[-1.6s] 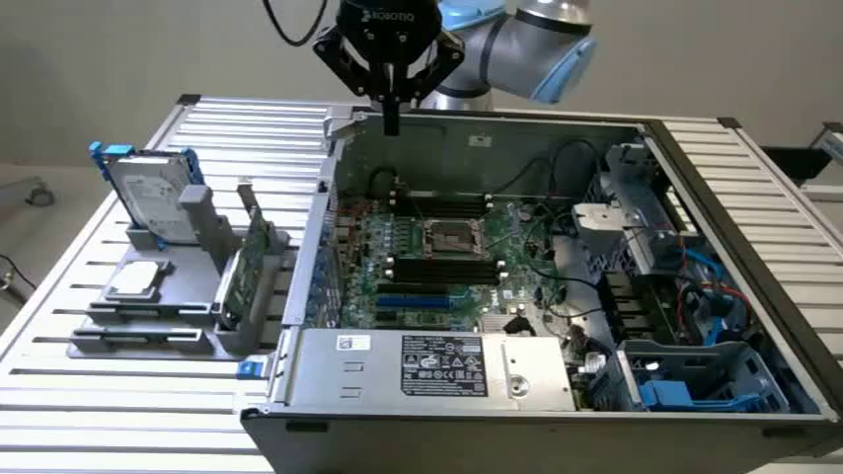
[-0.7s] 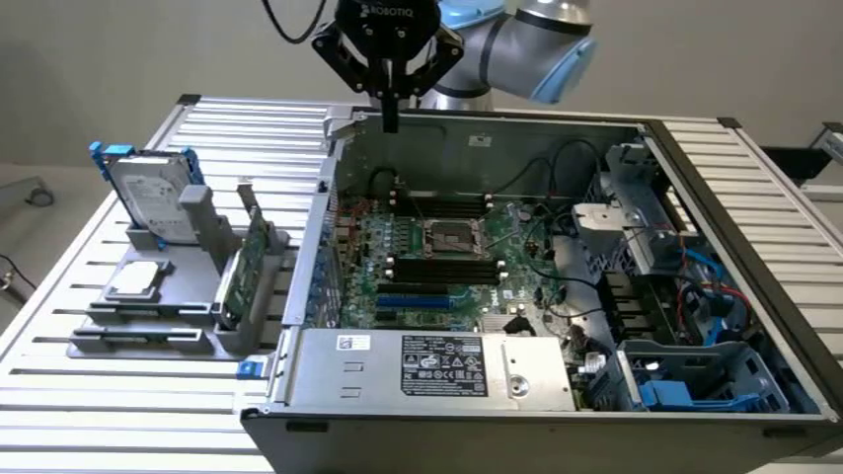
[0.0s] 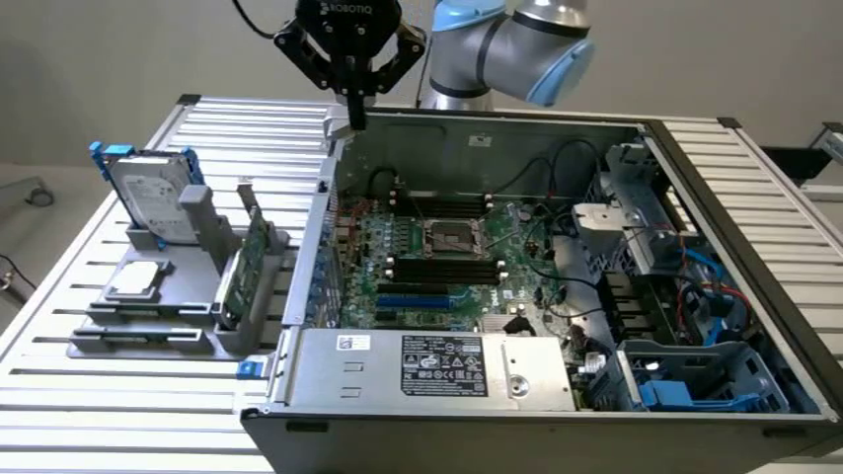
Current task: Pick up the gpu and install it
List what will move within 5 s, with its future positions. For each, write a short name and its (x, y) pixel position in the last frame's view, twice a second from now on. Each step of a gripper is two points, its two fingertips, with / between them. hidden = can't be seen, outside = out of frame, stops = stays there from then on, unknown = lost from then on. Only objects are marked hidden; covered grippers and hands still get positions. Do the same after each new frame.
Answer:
gripper: (359, 124)/(358, 124) (336, 123)/(336, 123) (314, 124)/(314, 124) (293, 127)/(292, 127) (271, 131)/(270, 131) (249, 134)/(249, 134) (228, 138)/(227, 138) (219, 140)/(218, 140) (215, 142)/(214, 142) (215, 142)/(214, 142) (224, 143)/(205, 142)

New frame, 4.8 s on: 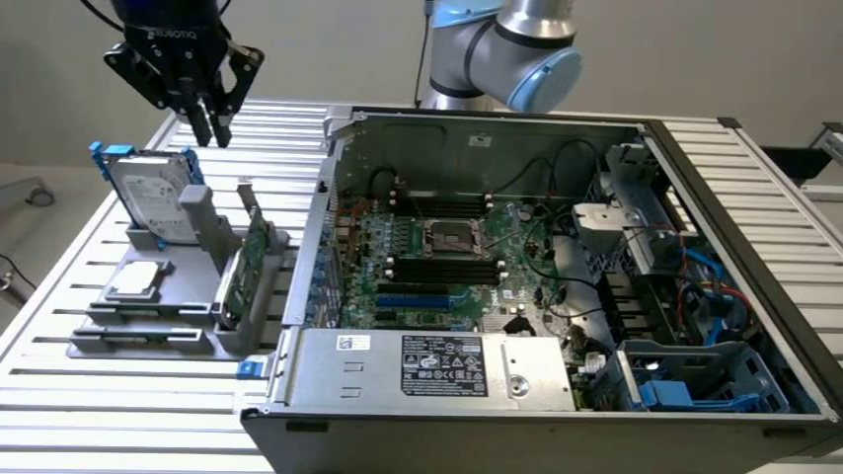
gripper: (219, 143)/(209, 142) (228, 144)/(200, 142) (230, 153)/(199, 151) (230, 154)/(199, 153) (230, 154)/(199, 153) (230, 154)/(199, 153) (227, 160)/(195, 159) (226, 173)/(194, 172) (225, 188)/(193, 187) (225, 201)/(193, 200) (225, 212)/(193, 211)

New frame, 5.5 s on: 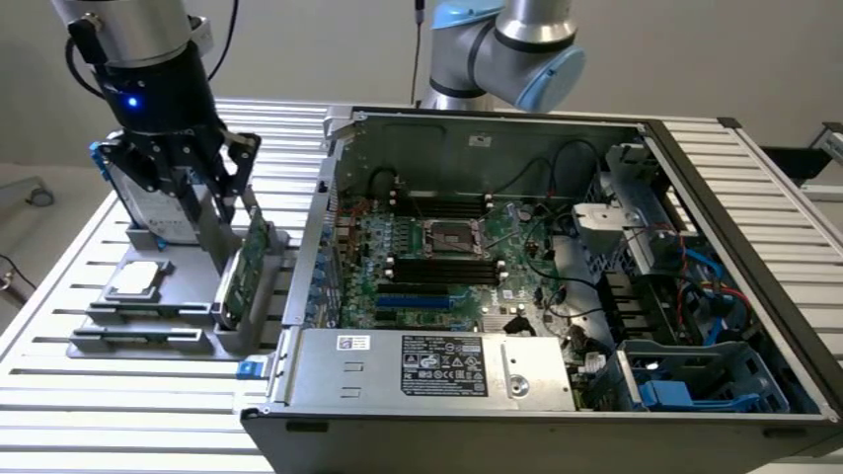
gripper: (228, 218)/(196, 217) (231, 222)/(200, 221) (233, 227)/(203, 226) (234, 233)/(204, 232) (236, 239)/(206, 238) (237, 245)/(207, 244) (238, 250)/(209, 250) (241, 255)/(212, 255) (244, 260)/(216, 260) (247, 263)/(219, 264) (249, 264)/(221, 265)

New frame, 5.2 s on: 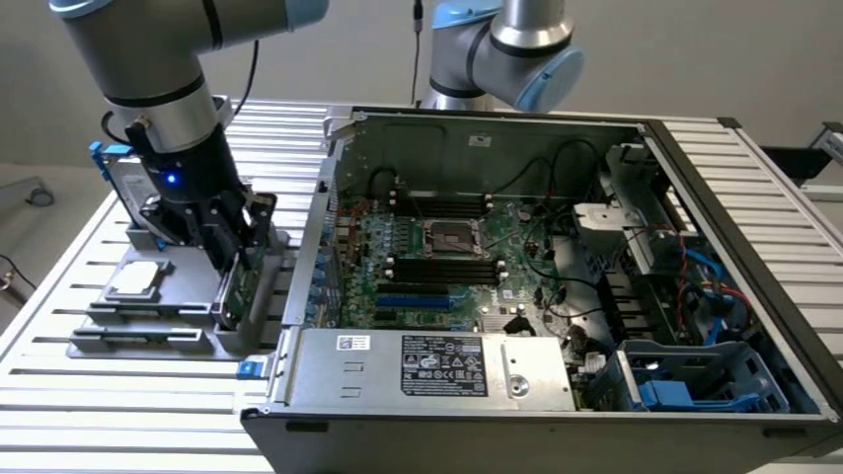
green graphics card: (242, 270) (242, 270) (242, 270) (242, 270) (242, 270) (242, 270) (242, 270) (242, 270) (241, 268) (239, 264) (234, 254)
gripper: (249, 264)/(221, 265) (249, 264)/(222, 264) (250, 263)/(222, 263) (249, 262)/(223, 263) (246, 263)/(227, 263) (244, 263)/(230, 263) (244, 263)/(230, 263) (244, 263)/(230, 263) (244, 261)/(230, 261) (243, 255)/(229, 255) (241, 247)/(227, 247)

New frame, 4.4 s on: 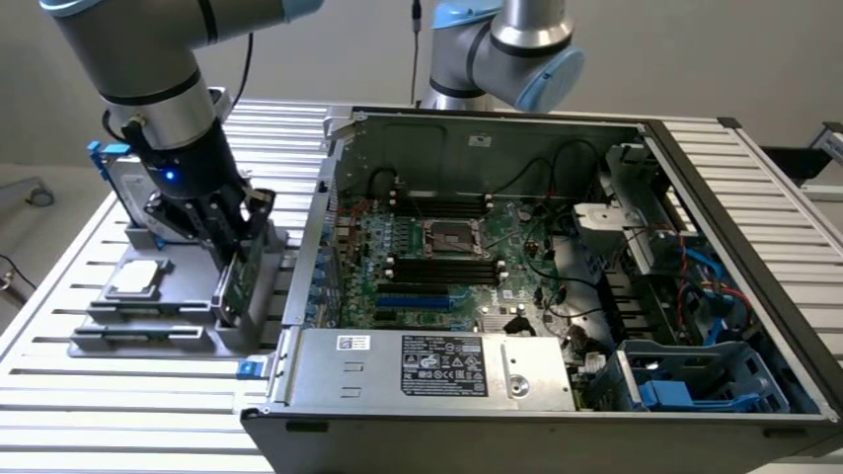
green graphics card: (240, 266) (235, 256) (231, 247) (227, 237) (222, 227) (218, 213) (215, 200) (221, 190) (235, 184) (254, 180) (276, 179)
gripper: (243, 256)/(230, 257) (241, 248)/(227, 249) (238, 238)/(224, 238) (233, 225)/(219, 225) (227, 211)/(212, 211) (221, 196)/(205, 197) (220, 181)/(204, 181) (226, 169)/(209, 169) (238, 156)/(220, 155) (261, 153)/(243, 153) (285, 153)/(267, 153)

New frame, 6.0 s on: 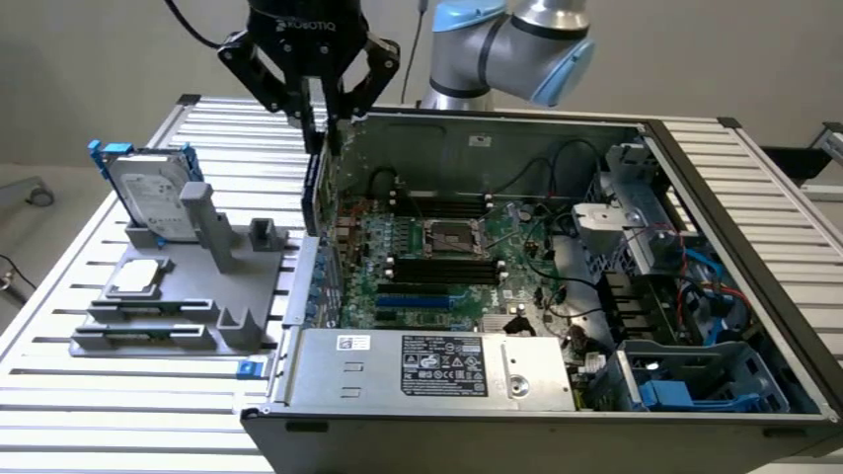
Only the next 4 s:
green graphics card: (320, 176) (344, 178) (372, 181) (399, 186) (424, 195) (435, 198) (443, 199) (451, 201) (458, 202)
gripper: (332, 148)/(314, 147) (357, 151)/(340, 150) (382, 157)/(365, 157) (407, 165)/(390, 164) (431, 173)/(414, 172) (453, 179)/(437, 178) (462, 180)/(445, 180) stops

